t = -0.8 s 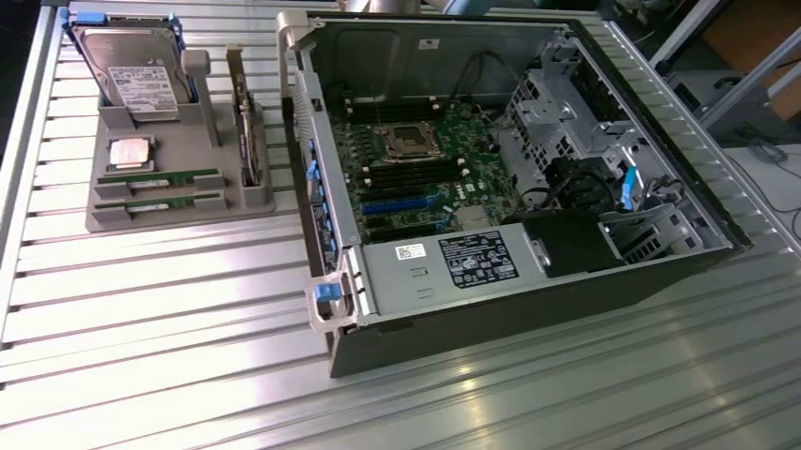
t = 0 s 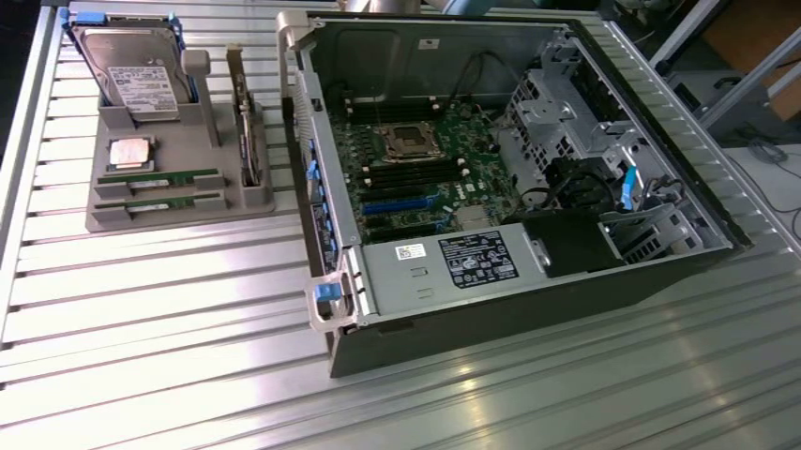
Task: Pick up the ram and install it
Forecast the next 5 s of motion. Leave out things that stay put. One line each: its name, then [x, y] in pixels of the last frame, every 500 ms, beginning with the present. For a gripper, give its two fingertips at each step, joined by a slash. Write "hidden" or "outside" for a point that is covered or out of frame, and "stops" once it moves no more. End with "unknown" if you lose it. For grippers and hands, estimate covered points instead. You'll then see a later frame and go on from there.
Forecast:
black robot gripper: outside outside outside [76, 87]/[83, 79] [121, 89]/[125, 80] [130, 89]/[134, 80] stops

